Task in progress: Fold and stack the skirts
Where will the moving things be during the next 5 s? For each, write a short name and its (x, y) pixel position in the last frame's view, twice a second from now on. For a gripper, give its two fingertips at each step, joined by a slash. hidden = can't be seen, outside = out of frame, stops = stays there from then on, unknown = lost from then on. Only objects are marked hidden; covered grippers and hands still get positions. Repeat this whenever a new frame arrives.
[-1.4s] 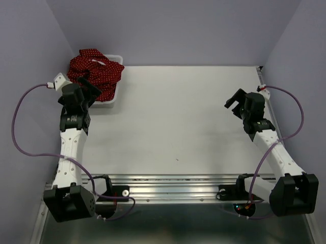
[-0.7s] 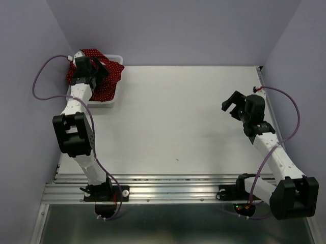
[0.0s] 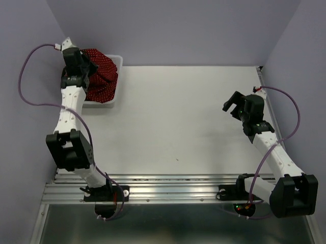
red polka-dot skirt: (97, 75) (128, 89) (160, 103) (173, 110) (173, 111) (173, 111) (169, 113) (163, 114) stops
robot's left gripper: (95, 64)/(95, 64) (131, 17)/(131, 17) (155, 20)/(156, 20) (142, 93)/(155, 88) (138, 89)/(152, 84) (143, 109)/(156, 104) (147, 105)/(160, 101) (154, 94)/(167, 92) (149, 93)/(165, 93) (183, 131)/(196, 140) (185, 141)/(194, 151)
robot's right gripper: (226, 103)/(241, 111) (226, 103)/(241, 111) (235, 102)/(250, 111) (229, 103)/(245, 111) (211, 105)/(225, 109) (198, 97)/(212, 101) (194, 113)/(208, 115) (173, 136)/(186, 134) (207, 96)/(221, 102) (205, 91)/(218, 96) (203, 93)/(217, 98)

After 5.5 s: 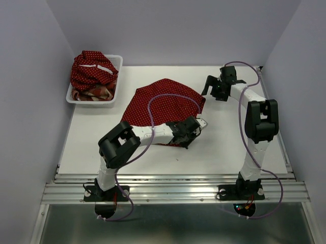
red polka-dot skirt: (161, 114) (161, 114) (180, 103) (199, 91) (212, 82) (197, 83) (182, 83) (179, 102) (179, 114) stops
robot's left gripper: (187, 143)/(187, 143) (187, 142)/(187, 142) (186, 140)/(186, 140) (180, 116)/(180, 116) (162, 77)/(162, 77) (146, 40)/(146, 40) (153, 82)/(153, 82) (167, 120)/(180, 131) (148, 87)/(163, 88) (141, 98)/(156, 98) (140, 109)/(154, 107)
robot's right gripper: (202, 95)/(215, 99) (197, 99)/(211, 101) (204, 100)/(205, 100) (214, 79)/(214, 79) (247, 27)/(247, 27) (220, 25)/(220, 25) (224, 60)/(224, 60) (229, 96)/(246, 100) (191, 120)/(205, 121) (193, 144)/(208, 147) (198, 127)/(212, 133)

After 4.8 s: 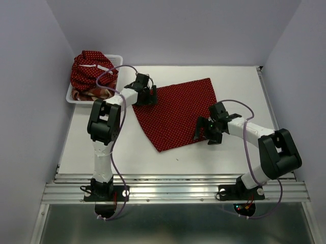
red polka-dot skirt: (179, 114) (177, 108) (176, 103) (174, 100) (174, 100) (174, 100) (174, 100) (173, 102) (171, 107) (170, 108) (169, 104)
robot's left gripper: (140, 105)/(154, 104) (141, 110)/(155, 107) (142, 115)/(156, 112) (133, 111)/(148, 106) (124, 121)/(136, 113) (129, 117)/(129, 117) (129, 116)/(129, 116) (128, 116)/(128, 116) (119, 117)/(119, 117) (121, 96)/(121, 96) (136, 70)/(136, 70)
robot's right gripper: (194, 138)/(208, 143) (204, 115)/(217, 121) (203, 98)/(216, 102) (205, 100)/(220, 99) (188, 124)/(203, 116) (182, 134)/(195, 123) (186, 136)/(193, 129) (190, 134)/(190, 134) (187, 143)/(187, 143) (190, 136)/(190, 136) (199, 118)/(199, 118)

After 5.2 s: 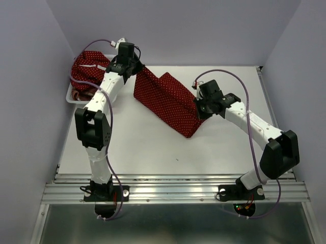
red polka-dot skirt: (169, 102) (170, 99) (172, 98) (173, 97) (173, 98) (173, 98) (173, 98) (173, 98) (173, 100) (175, 105) (176, 111)
robot's left gripper: (141, 66)/(141, 66) (151, 64)/(151, 64) (162, 62)/(162, 62) (163, 66)/(163, 66) (158, 70)/(169, 64) (148, 61)/(162, 56) (133, 81)/(147, 76) (133, 89)/(140, 86) (140, 93)/(140, 93) (140, 113)/(140, 113) (140, 127)/(141, 126)
robot's right gripper: (199, 116)/(199, 116) (200, 113)/(200, 113) (203, 113)/(203, 113) (203, 112)/(203, 112) (196, 107)/(212, 104) (191, 110)/(206, 109) (190, 118)/(204, 120) (189, 113)/(203, 118) (190, 114)/(204, 120) (200, 111)/(214, 118) (207, 112)/(222, 117)

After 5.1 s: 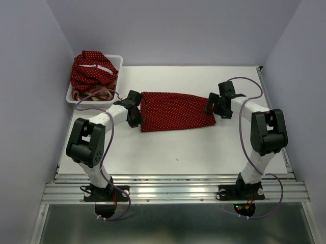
robot's left gripper: (138, 126)/(141, 124) (133, 115)/(147, 109) (138, 106)/(153, 101) (141, 105)/(156, 100) (159, 106)/(173, 105) (164, 113)/(177, 112) (165, 113)/(177, 112) (164, 113)/(176, 110) (147, 112)/(159, 109) (148, 116)/(152, 115) (152, 116)/(152, 115)
robot's right gripper: (207, 112)/(222, 117) (204, 115)/(217, 119) (206, 117)/(211, 118) (211, 116)/(211, 116) (216, 107)/(216, 107) (202, 99)/(202, 99) (187, 100)/(187, 100) (180, 101)/(180, 101) (182, 102)/(182, 102) (181, 102)/(181, 102) (172, 101)/(173, 101)

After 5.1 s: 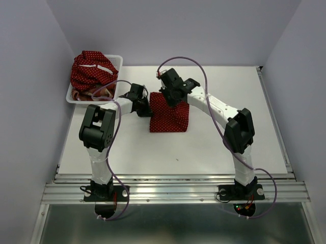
robot's left gripper: (152, 116)/(152, 115) (152, 116)/(152, 115) (152, 115)/(152, 115) (144, 116)/(150, 114) (144, 110)/(157, 106) (155, 115)/(163, 114) (157, 120)/(157, 120) (156, 122)/(157, 122) (155, 122)/(156, 122) (154, 124)/(154, 124) (145, 125)/(155, 122)
robot's right gripper: (171, 103)/(171, 103) (165, 107)/(165, 107) (157, 112)/(165, 108) (156, 106)/(170, 100) (168, 88)/(184, 85) (158, 91)/(171, 87) (158, 99)/(166, 94) (159, 97)/(159, 97) (155, 94)/(155, 94) (153, 95)/(154, 94) (147, 96)/(158, 90)

